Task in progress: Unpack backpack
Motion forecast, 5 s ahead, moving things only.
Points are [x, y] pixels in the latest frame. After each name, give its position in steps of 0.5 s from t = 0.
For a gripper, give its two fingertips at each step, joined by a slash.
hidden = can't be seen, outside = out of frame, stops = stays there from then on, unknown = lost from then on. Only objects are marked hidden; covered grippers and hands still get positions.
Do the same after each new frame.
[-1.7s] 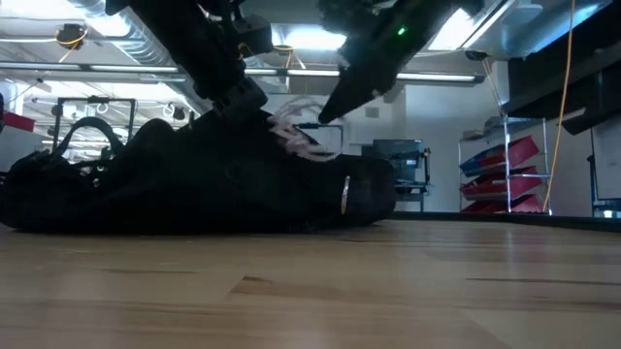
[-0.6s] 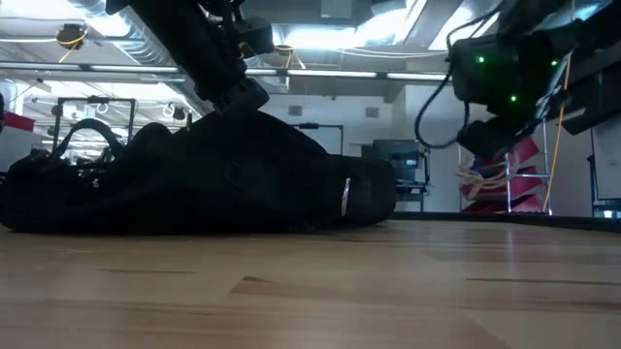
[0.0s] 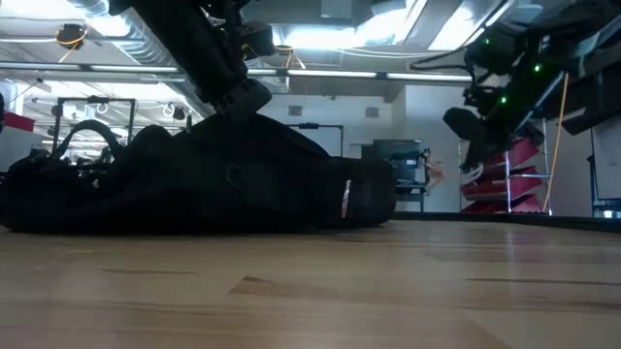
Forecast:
black backpack: [199, 181] [199, 181] [199, 181] [199, 181] [199, 181] [200, 178] [201, 176] [203, 174] [203, 172] [201, 172] [200, 169]
coiled white cord: [451, 172] [463, 189] [474, 212] [475, 217] stops
robot's left gripper: [257, 127]/[257, 127] [257, 128]/[257, 128] [257, 128]/[257, 128] [257, 128]/[257, 128] [258, 130]/[258, 130] [260, 122]/[260, 122] [267, 111]/[267, 111] [268, 112]/[268, 112] [276, 103]/[276, 103] [277, 102]/[277, 102] [287, 86]/[287, 86]
robot's right gripper: [466, 166]/[466, 166] [477, 189]/[477, 189] [488, 194]/[496, 196] [434, 151]/[447, 162] [355, 87]/[358, 85] [277, 148]/[279, 129] [270, 152]/[275, 136] [278, 162]/[284, 145] [271, 170]/[276, 147] [276, 183]/[272, 156] [279, 185]/[275, 159]

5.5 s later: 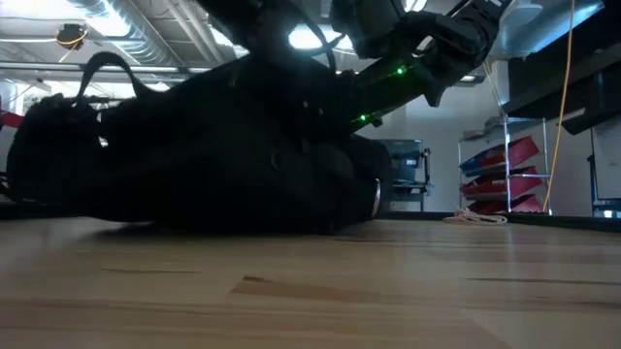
black backpack: [199, 153] [197, 144] [194, 147] [192, 150] [189, 152] [184, 161] [178, 169] [166, 178] [154, 173] [157, 169] [164, 167]
robot's left gripper: [302, 56]/[302, 56] [302, 44]/[302, 44] [300, 45]/[300, 45] [300, 47]/[300, 47] [299, 48]/[299, 48] [303, 36]/[303, 36] [274, 90]/[274, 90] [220, 157]/[220, 157] [228, 70]/[228, 70] [228, 77]/[228, 77] [228, 80]/[228, 80]
robot's right gripper: [277, 164]/[278, 137] [271, 139]/[279, 115] [271, 131]/[282, 109] [259, 148]/[267, 127] [259, 167]/[260, 147] [258, 174]/[253, 158] [270, 197]/[266, 183] [257, 192]/[255, 173] [243, 170]/[246, 154] [239, 154]/[250, 144] [298, 175]/[291, 162]

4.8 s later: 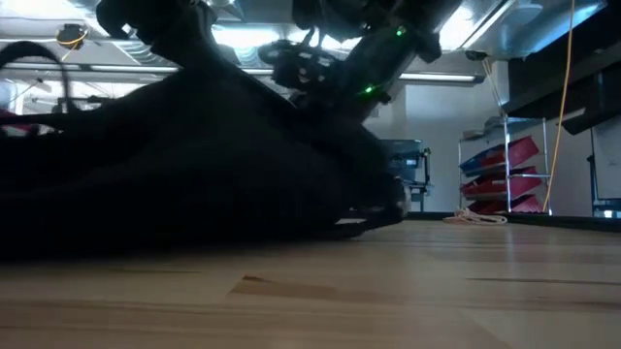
black backpack: [163, 171] [166, 163] [166, 156] [161, 152] [156, 161] [150, 163] [150, 168] [146, 167] [145, 174] [143, 180] [141, 181]
robot's left gripper: [227, 79]/[227, 79] [229, 77]/[229, 77] [227, 79]/[227, 79] [230, 76]/[230, 76] [233, 73]/[233, 73] [236, 71]/[236, 71] [236, 71]/[236, 71] [245, 50]/[243, 50] outside [154, 69]/[164, 68] [132, 148]/[148, 159]
robot's right gripper: [294, 197]/[287, 179] [299, 140]/[291, 131] [304, 115]/[295, 110] [275, 78]/[285, 102] [231, 138]/[241, 141] [223, 159]/[227, 142] [229, 161]/[234, 133] [222, 191]/[226, 161] stops

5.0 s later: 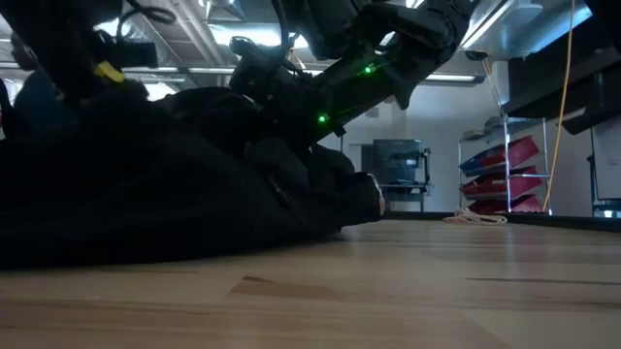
black backpack: [141, 181] [141, 181] [144, 183] [147, 185] [151, 185] [152, 176] [154, 174] [157, 182] [159, 187] stops
robot's left gripper: [132, 148]/[148, 159] [163, 181]/[178, 184] [189, 178]/[201, 176] [208, 189]/[221, 186] [213, 188]/[226, 184] [216, 180]/[224, 177] [216, 88]/[219, 64] [209, 97]/[211, 78] [189, 133]/[198, 129] [180, 175]/[193, 183] [196, 189]/[207, 196]
robot's right gripper: [220, 189]/[229, 160] [220, 189]/[229, 160] [217, 183]/[221, 149] [216, 184]/[214, 146] [219, 172]/[218, 150] [217, 169]/[221, 151] [222, 123]/[231, 111] [230, 149]/[232, 132] [234, 168]/[234, 142] [227, 182]/[223, 154] [219, 168]/[221, 145]

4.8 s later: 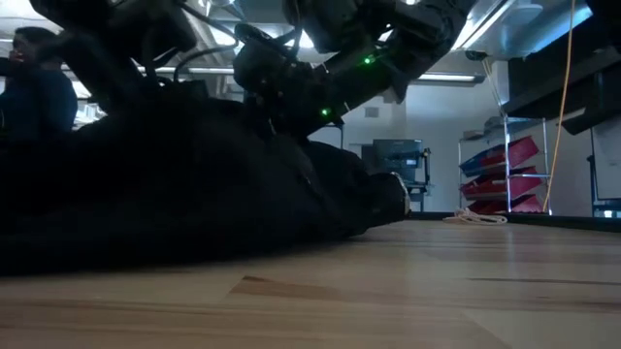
black backpack: [159, 187] [164, 184] [172, 184] [182, 188] [188, 191] [190, 192] [224, 192] [261, 196] [272, 194] [236, 194] [201, 194]
pink phone case: hidden hidden hidden hidden [285, 140] [305, 138] [386, 125] [429, 111] [384, 75] [348, 91] [312, 107]
robot's left gripper: [194, 188]/[206, 195] [198, 190]/[209, 195] [198, 190]/[209, 196] [198, 190]/[208, 196] [198, 190]/[208, 196] [197, 191]/[208, 197] [214, 188]/[224, 190] [218, 182]/[229, 182] [257, 143]/[250, 139] [263, 90]/[238, 70] [240, 75]/[196, 44]
robot's right gripper: [219, 171]/[220, 144] [230, 183]/[233, 167] [233, 187]/[234, 179] [257, 170]/[256, 163] [284, 146]/[283, 144] [314, 143]/[312, 142] [396, 133]/[394, 133] [437, 115]/[434, 115] [390, 82]/[388, 83] [339, 108]/[339, 108] [315, 100]/[315, 100]

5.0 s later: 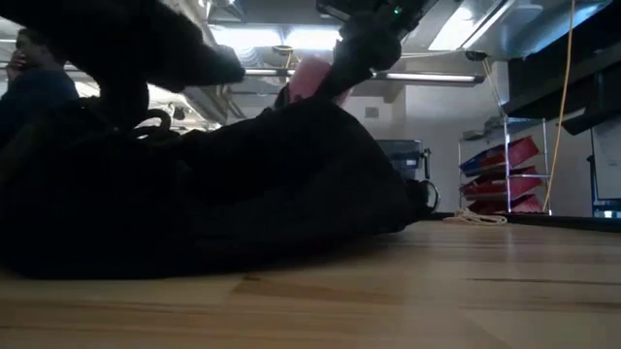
black backpack: [201, 194] [202, 201] [205, 204] stops
pink phone case: [312, 107] [313, 110] [323, 116] [351, 93] [447, 112] [468, 166] [465, 193] [465, 197] [472, 205] [477, 214] [482, 223]
robot's left gripper: [240, 75]/[196, 44] [263, 160]/[239, 167] [263, 165]/[241, 176] [260, 175]/[240, 189] [264, 171]/[247, 180] [268, 162]/[252, 168] [269, 162]/[253, 169] [269, 162]/[253, 168] [271, 159]/[256, 165] [274, 158]/[261, 163] [280, 149]/[269, 151]
robot's right gripper: [315, 100]/[315, 100] [318, 104]/[318, 104] [329, 112]/[328, 112] [355, 80]/[354, 80] [459, 89]/[458, 89] [468, 164]/[468, 162] [456, 189]/[457, 182] [473, 189]/[474, 170] [494, 205]/[490, 188] [508, 214]/[500, 199] [487, 215]/[477, 206]

